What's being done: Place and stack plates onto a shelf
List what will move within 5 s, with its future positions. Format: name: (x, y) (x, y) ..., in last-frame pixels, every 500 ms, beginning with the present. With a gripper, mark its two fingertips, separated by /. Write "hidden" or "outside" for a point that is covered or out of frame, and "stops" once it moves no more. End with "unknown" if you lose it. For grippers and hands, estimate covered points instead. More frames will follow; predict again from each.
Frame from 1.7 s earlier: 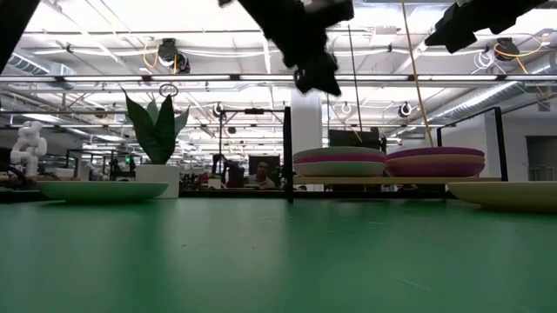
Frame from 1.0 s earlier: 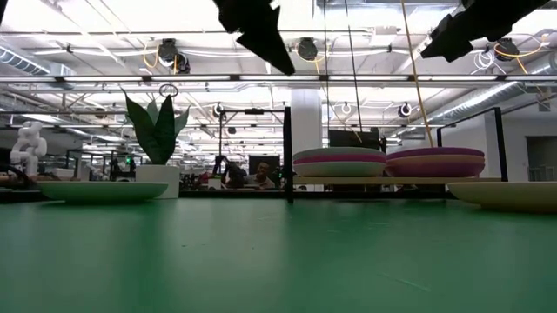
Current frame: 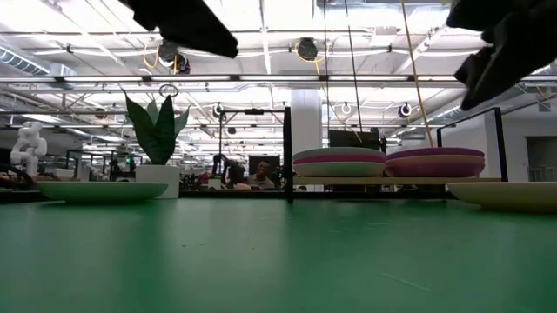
pale yellow plate: (527, 197) (527, 197) (527, 197) (527, 197) (527, 197) (522, 190) (517, 183) (512, 176) (443, 115) (403, 83) (397, 91)
robot's left gripper: (238, 56)/(236, 48) (236, 43)/(234, 31) (236, 43)/(234, 31) (235, 42)/(233, 29) (230, 37)/(227, 21) (230, 37)/(227, 21) (231, 37)/(227, 21) (231, 38)/(229, 21) (230, 38)/(229, 21) (230, 39)/(229, 22) (239, 49)/(240, 36)
robot's right gripper: (474, 93)/(462, 104) outside outside outside outside outside outside outside (501, 93)/(501, 93) (437, 72)/(437, 72) (421, 81)/(421, 81)

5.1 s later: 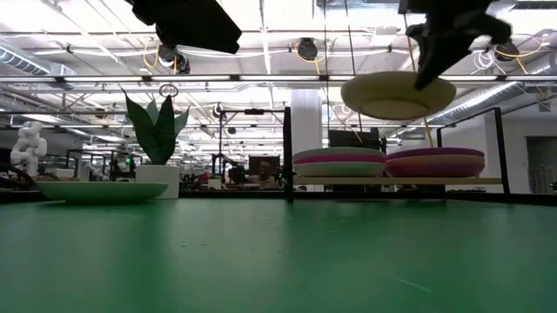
pale yellow plate: (398, 96) (410, 124) (418, 129) (421, 131) (425, 133) (428, 136) (431, 143) (432, 146) stops
robot's right gripper: (419, 85)/(419, 85) (427, 117)/(427, 117) (429, 123)/(428, 123) (430, 126)/(430, 126) (431, 127)/(431, 127) (430, 127)/(430, 127) (431, 135)/(431, 135) (436, 141)/(436, 141) (435, 141)/(434, 140) (433, 142)/(432, 138) (431, 131)/(430, 126)

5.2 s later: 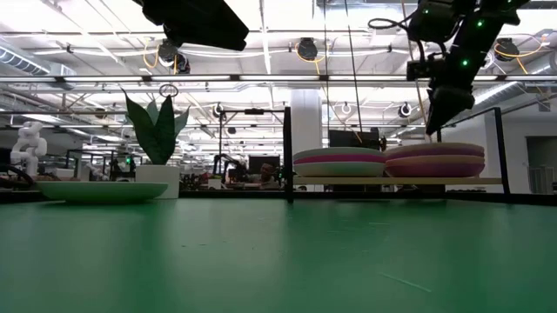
light green plate: (103, 191) (103, 191) (103, 191) (103, 191) (103, 191) (103, 191) (130, 166) (177, 125) (223, 84) (264, 70) (302, 76)
robot's left gripper: (246, 46)/(247, 34) (234, 72)/(235, 64) (196, 134)/(203, 132) (148, 157)/(161, 159) (142, 171)/(154, 176) (140, 186)/(150, 194) (141, 191)/(144, 194) (157, 179)/(158, 179) (225, 89)/(225, 89) (273, 43)/(273, 43) (320, 64)/(320, 65)
robot's right gripper: (430, 128)/(429, 124) (415, 105)/(412, 106) (413, 91)/(404, 95) (414, 91)/(405, 95) (416, 92)/(406, 96) (418, 94)/(408, 97) (418, 94)/(408, 97) (417, 94)/(408, 97) (422, 101)/(412, 104) (425, 100)/(414, 103) (435, 81)/(426, 87)

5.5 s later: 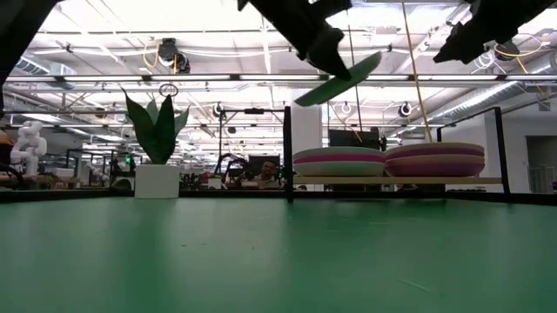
light green plate: (339, 82) (344, 101) (347, 121) (341, 140) (342, 144) (339, 147) (336, 150) stops
robot's left gripper: (348, 78)/(348, 78) (360, 97)/(360, 97) (355, 116)/(356, 117) (349, 139)/(350, 139) (348, 143)/(348, 144) (339, 127)/(344, 135) (322, 84)/(329, 91) (286, 69)/(291, 71) (260, 86)/(263, 86) (270, 68)/(272, 65) (254, 84)/(255, 83)
robot's right gripper: (442, 52)/(435, 60) (446, 46)/(437, 54) (446, 47)/(438, 55) (448, 49)/(440, 58) (447, 49)/(439, 57) (448, 49)/(439, 57) (451, 53)/(443, 61) (453, 56)/(445, 64) (447, 55)/(439, 63) (412, 52)/(411, 52) (411, 73)/(411, 73)

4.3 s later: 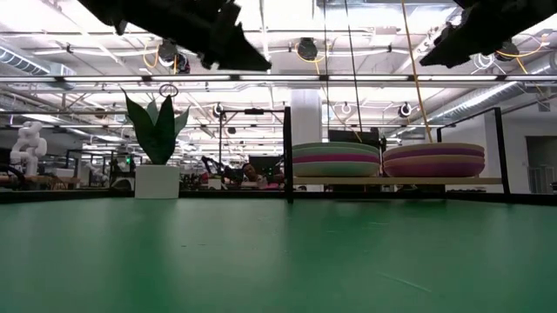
robot's left gripper: (268, 70)/(271, 68) (261, 77)/(263, 75) (247, 86)/(247, 85) (227, 65)/(227, 65) (197, 73)/(197, 73) (161, 78)/(161, 78) (154, 80)/(154, 80) stops
robot's right gripper: (430, 57)/(424, 61) (408, 60)/(408, 60) (409, 78)/(409, 78) (414, 97)/(414, 97) (420, 110)/(420, 110) (421, 106)/(421, 106) (425, 107)/(425, 107) (439, 91)/(439, 91) (441, 77)/(441, 77) (437, 83)/(437, 83) (436, 105)/(436, 105)

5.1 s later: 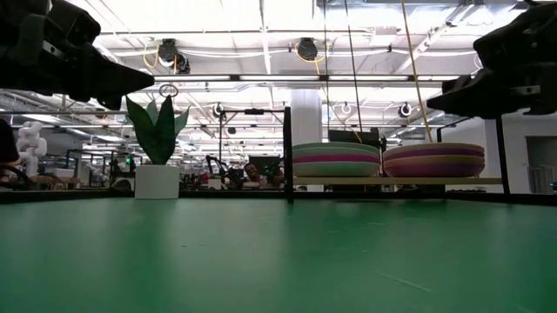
robot's left gripper: (152, 78)/(152, 78) (151, 86)/(151, 86) (151, 86)/(151, 86) (152, 84)/(152, 84) (147, 78)/(147, 78) (136, 69)/(136, 69) (131, 74)/(131, 74) stops
robot's right gripper: (436, 112)/(436, 112) (441, 95)/(441, 95) (443, 84)/(443, 84) stops

